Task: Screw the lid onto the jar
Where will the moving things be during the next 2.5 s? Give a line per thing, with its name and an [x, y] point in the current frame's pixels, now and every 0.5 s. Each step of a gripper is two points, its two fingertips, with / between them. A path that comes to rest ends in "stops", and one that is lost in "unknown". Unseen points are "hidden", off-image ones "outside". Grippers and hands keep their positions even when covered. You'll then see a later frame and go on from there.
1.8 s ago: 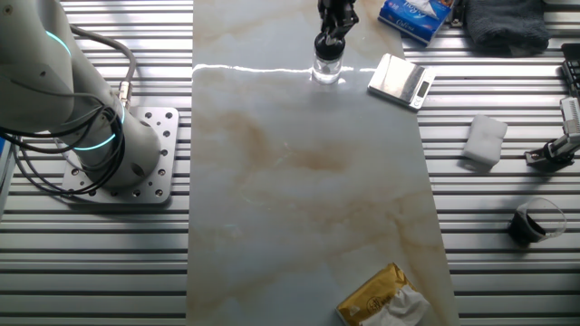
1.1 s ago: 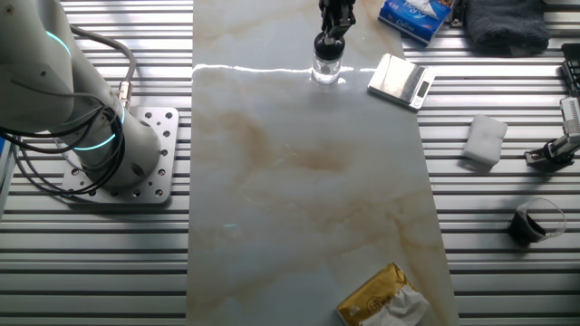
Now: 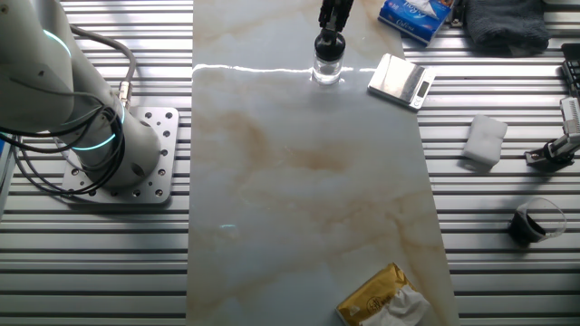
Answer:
gripper: [329, 32]/[326, 41] [328, 32]/[326, 41] [326, 29]/[328, 45] [320, 19]/[333, 47] stops

